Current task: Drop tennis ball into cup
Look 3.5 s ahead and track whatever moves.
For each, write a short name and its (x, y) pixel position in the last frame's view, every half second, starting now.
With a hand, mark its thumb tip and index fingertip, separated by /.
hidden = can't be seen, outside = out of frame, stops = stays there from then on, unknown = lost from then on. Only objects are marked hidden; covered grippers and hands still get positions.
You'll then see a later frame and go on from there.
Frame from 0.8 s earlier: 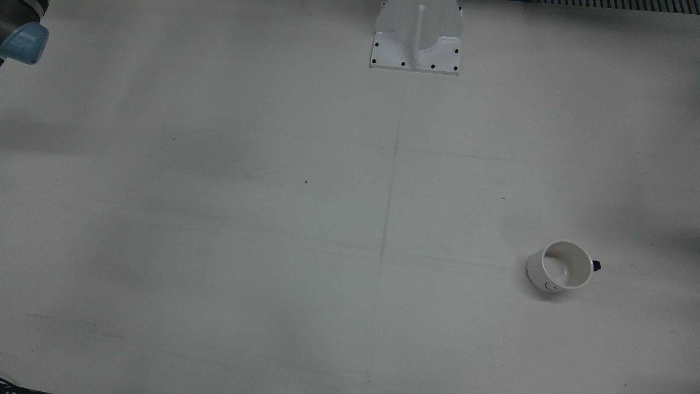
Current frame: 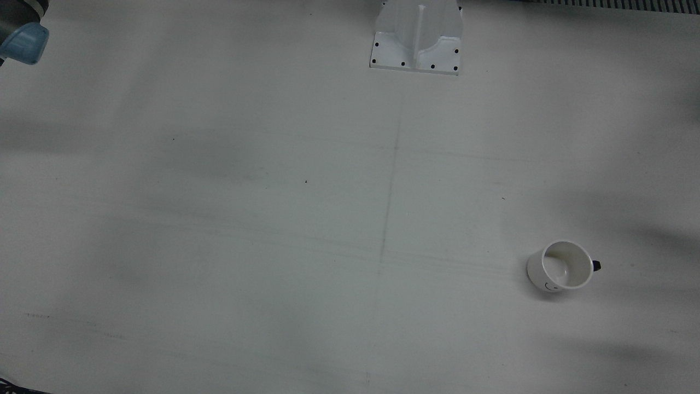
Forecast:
yellow-green tennis ball: hidden hidden (632, 266) (616, 263) (599, 260) (582, 257) (572, 262) (563, 268)
five-fingered robot hand: outside outside (600, 246)/(571, 292) (599, 234)/(570, 300) (598, 221)/(568, 309) (596, 208)/(567, 318) outside outside

